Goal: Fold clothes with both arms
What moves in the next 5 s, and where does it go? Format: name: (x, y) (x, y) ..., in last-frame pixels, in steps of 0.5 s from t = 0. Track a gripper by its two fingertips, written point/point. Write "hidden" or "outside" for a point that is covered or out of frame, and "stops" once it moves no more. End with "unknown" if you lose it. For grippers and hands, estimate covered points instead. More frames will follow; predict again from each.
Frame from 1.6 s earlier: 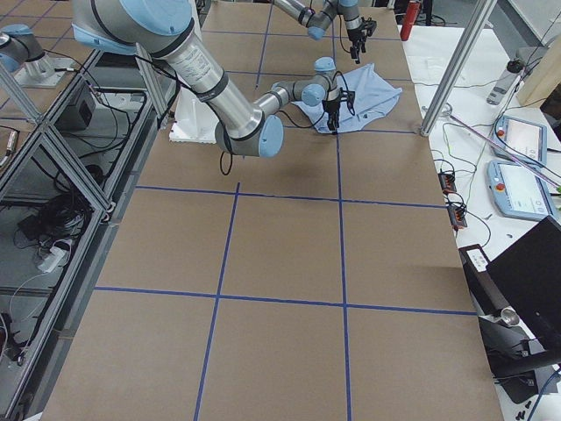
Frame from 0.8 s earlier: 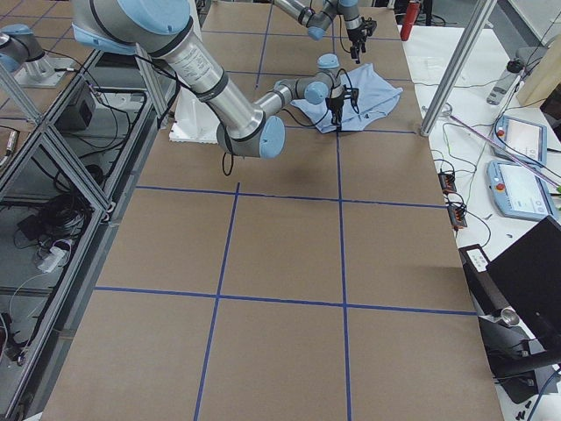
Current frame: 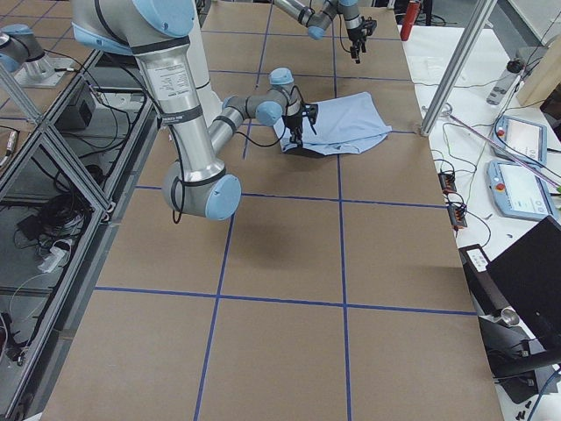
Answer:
light blue shirt: (333, 125) (322, 129) (311, 134) (306, 136) (306, 136) (306, 136) (306, 136) (306, 136) (306, 136) (303, 138) (302, 139)
robot's left gripper: (363, 54)/(358, 64) (363, 53)/(357, 64) (363, 53)/(357, 64) (362, 53)/(356, 63) (354, 52)/(349, 61) stops
robot's right gripper: (301, 146)/(301, 146) (269, 151)/(269, 151) (261, 153)/(260, 153) (259, 138)/(258, 149) (251, 134)/(252, 147) (249, 138)/(249, 147) (249, 141)/(250, 144) (252, 139)/(252, 140) (251, 149)/(251, 149) (240, 155)/(240, 156) (249, 142)/(248, 153)

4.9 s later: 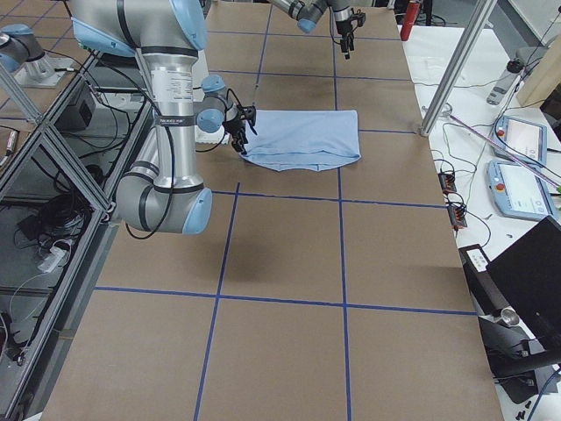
robot's left gripper: (351, 52)/(347, 60) (351, 52)/(347, 60) (351, 52)/(347, 60) (351, 53)/(347, 60) (351, 53)/(347, 61) (351, 53)/(347, 61) (351, 53)/(347, 61) (351, 52)/(347, 60) (330, 55)/(327, 61) (286, 71)/(285, 74) (258, 92)/(260, 93)
robot's right gripper: (246, 146)/(245, 154) (262, 138)/(265, 151) (266, 146)/(268, 151) (264, 147)/(265, 152) (264, 150)/(264, 151) (262, 150)/(262, 150) (257, 159)/(257, 159) (262, 145)/(262, 154) (269, 125)/(267, 143) (270, 126)/(267, 146) (272, 128)/(268, 148)

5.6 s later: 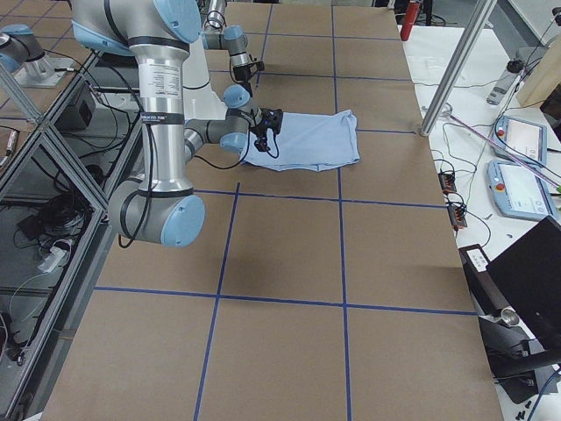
robot's right gripper: (272, 129)/(269, 149) (273, 130)/(269, 150) (273, 130)/(269, 150) (273, 131)/(269, 150) (273, 131)/(269, 150) (273, 131)/(269, 151) (270, 135)/(261, 153) (252, 140)/(239, 151) (254, 143)/(240, 154) (260, 144)/(247, 155) (259, 144)/(245, 156)

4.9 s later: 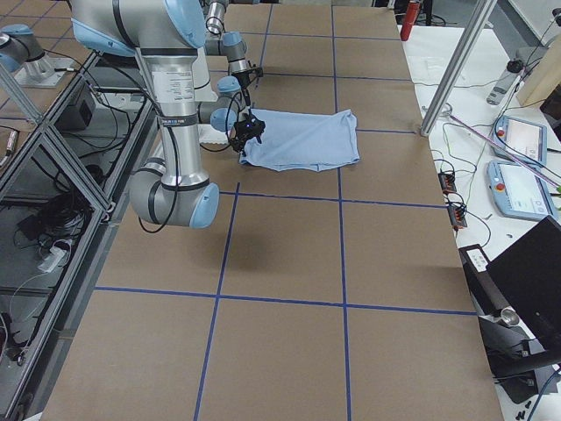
light blue shirt: (302, 140) (302, 140) (302, 140) (302, 140) (300, 136) (298, 132) (297, 131) (297, 129) (299, 130) (302, 131) (304, 133)
robot's left gripper: (249, 115)/(249, 116) (249, 115)/(249, 115) (249, 115)/(249, 115) (249, 115)/(249, 115) (249, 113)/(249, 113) (244, 89)/(244, 89) (246, 71)/(246, 71) (271, 74)/(271, 74) (296, 85)/(296, 85) (309, 97)/(309, 97) (318, 104)/(318, 104)
robot's right gripper: (259, 144)/(245, 156) (258, 146)/(245, 157) (257, 148)/(246, 157) (256, 150)/(251, 154) (256, 150)/(255, 150) (258, 130)/(257, 131) (257, 115)/(257, 115) (275, 116)/(275, 116) (304, 129)/(303, 129) (315, 137)/(315, 137) (316, 141)/(316, 141)

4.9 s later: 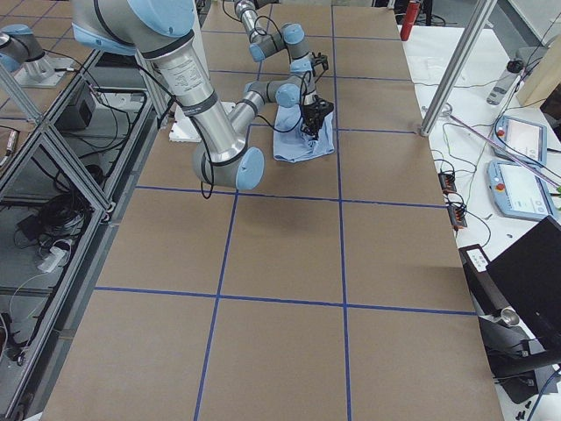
robot's left gripper: (316, 103)/(316, 103) (326, 104)/(326, 104) (328, 103)/(328, 103) (329, 90)/(329, 97) (329, 86)/(328, 93) (329, 86)/(328, 93) (329, 84)/(328, 92) (328, 84)/(327, 91) (322, 90)/(322, 98) (318, 103)/(318, 112) (323, 107)/(324, 117)
robot's right gripper: (316, 141)/(316, 141) (320, 144)/(319, 144) (327, 145)/(326, 146) (329, 130)/(323, 141) (312, 125)/(309, 139) (311, 132)/(310, 144) (323, 139)/(323, 151) (356, 145)/(357, 155) (370, 138)/(371, 150) stops

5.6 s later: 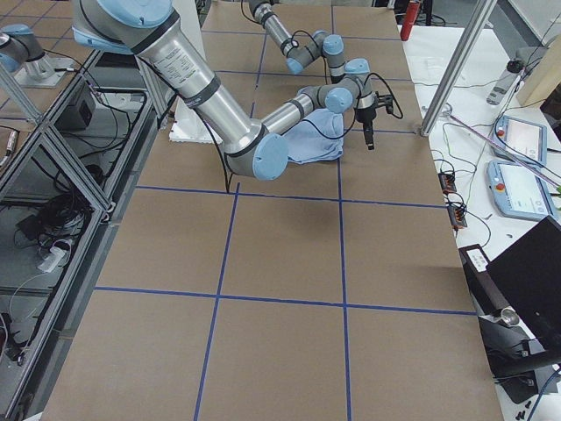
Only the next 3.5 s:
robot's left gripper: (342, 98)/(345, 109) (353, 86)/(356, 96) (357, 79)/(358, 88) stops
robot's right gripper: (370, 136)/(371, 149) (366, 133)/(367, 147) (349, 128)/(348, 141) (338, 133)/(336, 144) (335, 141)/(333, 149) (337, 147)/(337, 148) (347, 150)/(347, 150) (351, 150)/(351, 153)

